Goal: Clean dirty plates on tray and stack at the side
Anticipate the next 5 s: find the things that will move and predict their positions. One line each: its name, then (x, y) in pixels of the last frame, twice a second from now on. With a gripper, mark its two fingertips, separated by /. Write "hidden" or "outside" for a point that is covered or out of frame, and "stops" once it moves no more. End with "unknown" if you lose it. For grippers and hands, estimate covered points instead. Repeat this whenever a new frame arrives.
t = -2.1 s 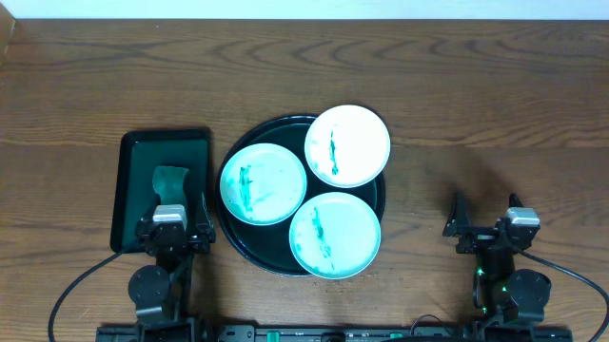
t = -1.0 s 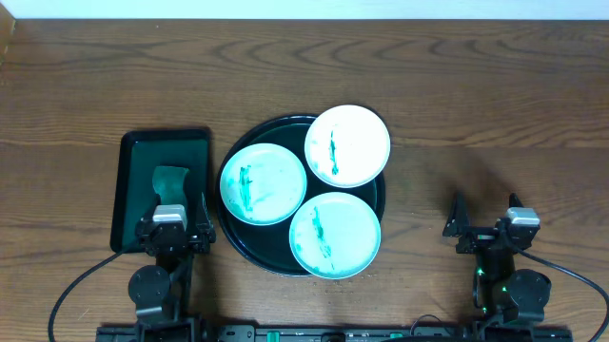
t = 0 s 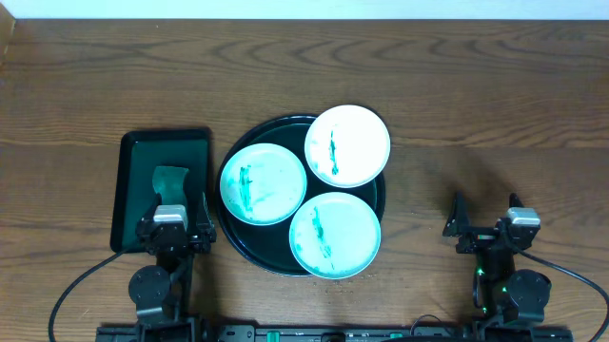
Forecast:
robot's left gripper: (162, 193)/(202, 193) (156, 178)/(198, 178) (153, 148)/(195, 149) (161, 138)/(199, 136) (117, 163)/(158, 151) (96, 179)/(137, 162) (96, 180)/(137, 164) (115, 183)/(153, 168) (149, 192)/(178, 184) (160, 190)/(183, 185) (173, 196)/(176, 195)
robot's right gripper: (458, 191)/(509, 194) (463, 181)/(517, 180) (460, 133)/(514, 134) (423, 122)/(461, 123) (335, 126)/(364, 127) (296, 167)/(311, 167) (299, 179)/(307, 179) (302, 177)/(302, 177) stops

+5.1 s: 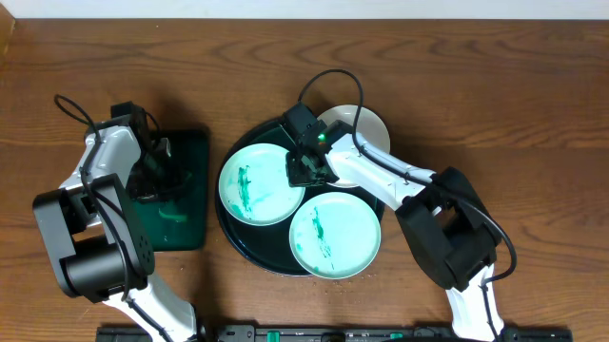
green sponge: (171, 194) (167, 189) (169, 183) (225, 168) (250, 188) (262, 192) (242, 187) (262, 188) (246, 186) (266, 182) (224, 179)
robot's left gripper: (174, 196)/(176, 195) (165, 183)/(167, 182) (168, 178)/(171, 177) (233, 163)/(235, 162) (246, 189)/(248, 189) (264, 185)/(266, 185) (234, 192)/(237, 192) (268, 178)/(270, 178) (240, 196)/(242, 195) (270, 175)/(272, 175) (218, 183)/(221, 182)

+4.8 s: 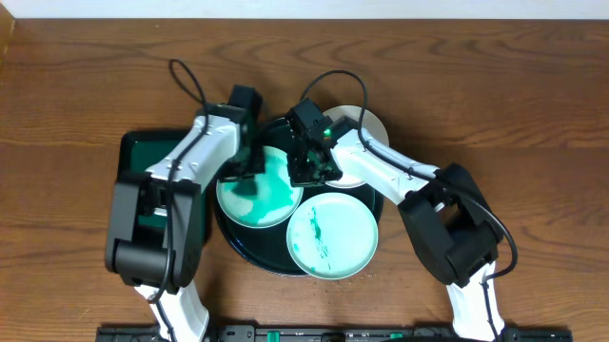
mint green plate: (260, 187) (263, 181) (265, 176) (272, 143) (281, 142) (280, 148) (419, 128) (445, 145) (441, 172) (441, 178) (441, 178)
white plate: (346, 146) (346, 146) (346, 146) (346, 146) (346, 146) (346, 146) (346, 146) (346, 146) (346, 146) (338, 147) (329, 148)
green sponge: (244, 179) (195, 179) (147, 180) (147, 180) (147, 180) (147, 180) (147, 180) (147, 180) (147, 180) (149, 178) (153, 176)
robot's left gripper: (239, 177)/(241, 177) (174, 171)/(177, 170) (138, 173)/(141, 171) (139, 173)/(141, 171) (139, 173)/(141, 171) (139, 173)/(141, 171) (139, 173)/(141, 171) (139, 172)/(141, 171) (139, 172)/(141, 171) (148, 167)/(151, 166) (150, 167)/(152, 166)
robot's right gripper: (300, 179)/(300, 179) (301, 177)/(301, 177) (296, 152)/(296, 152) (293, 132)/(293, 132) (295, 129)/(295, 129) (322, 120)/(322, 120) (484, 125)/(484, 125) (488, 178)/(488, 178) (469, 178)/(486, 185) (391, 122)/(407, 121) (383, 132)/(383, 132)

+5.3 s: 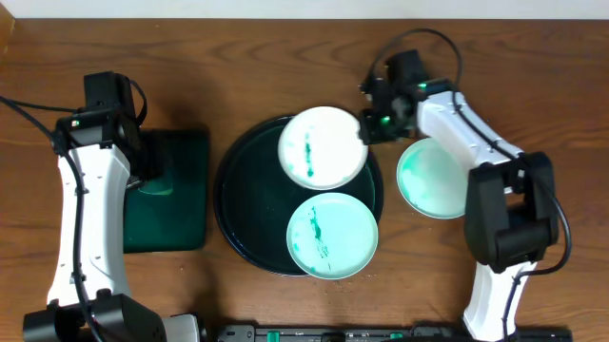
white plate: (323, 148) (307, 154) (291, 160) (278, 165) (277, 165) stops
green sponge: (155, 175) (184, 170) (212, 166) (239, 162) (253, 169) (276, 171) (255, 168) (273, 162) (254, 171) (278, 168) (240, 176)
robot's left gripper: (150, 167)/(153, 166) (166, 161)/(169, 160) (225, 151)/(227, 151) (238, 153)/(240, 153) (257, 169)/(259, 169) (288, 164)/(290, 164) (244, 163)/(246, 163) (286, 159)/(288, 159) (242, 164)/(245, 164) (282, 159)/(284, 160) (234, 168)/(237, 168)
robot's right gripper: (357, 135)/(357, 135) (315, 161)/(315, 161) (312, 157)/(312, 157) stops

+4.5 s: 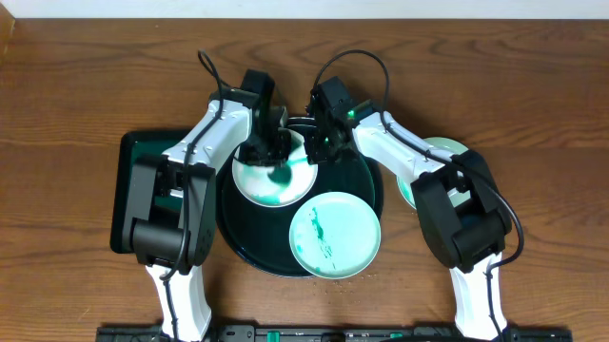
white plate: (275, 167) (274, 169) (274, 169) (275, 171) (281, 169) (287, 147) (297, 128) (294, 142) (330, 161) (398, 171) (438, 176)
green sponge: (278, 168) (240, 176) (201, 161) (152, 158) (146, 161) (152, 165) stops
robot's left gripper: (282, 159)/(284, 160) (234, 168)/(237, 168) (197, 150)/(200, 150) (135, 150)/(137, 149) (138, 151)/(140, 150) (149, 160)/(151, 159) stops
robot's right gripper: (313, 153)/(313, 153) (312, 153)/(312, 153) (311, 154)/(311, 154) (314, 162)/(314, 162) (315, 162)/(315, 162) (318, 125)/(318, 125) (316, 119)/(316, 119) (310, 129)/(310, 129) (367, 114)/(367, 114) (481, 157)/(481, 157) (477, 188)/(485, 192)

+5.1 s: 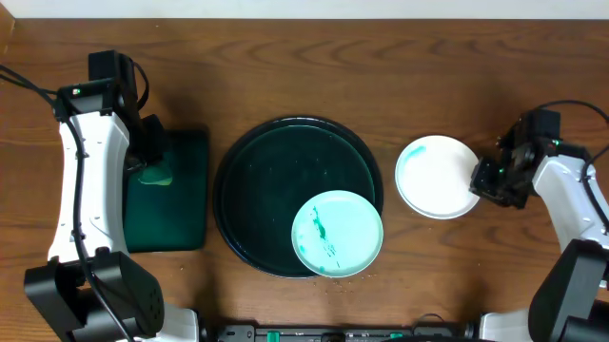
mint green plate: (337, 234) (337, 234) (337, 234) (321, 203) (299, 196) (294, 192) (293, 190) (293, 188) (292, 187) stops
green sponge: (155, 166) (155, 166) (155, 166) (155, 166) (180, 158) (237, 164) (254, 171) (258, 178) (263, 184) (260, 184) (257, 184)
robot's left gripper: (149, 158)/(152, 157) (149, 157)/(152, 156) (149, 157)/(152, 156) (149, 157)/(152, 156) (173, 149)/(176, 148) (238, 153)/(240, 152) (271, 183)/(274, 183) (310, 197)/(312, 197) (258, 181)/(260, 181) (297, 190)/(299, 190) (273, 166)/(275, 166)
robot's right gripper: (471, 187)/(481, 192) (397, 185)/(413, 186) (371, 216)/(379, 215) (364, 198)/(364, 198) (332, 186)/(332, 186) stops

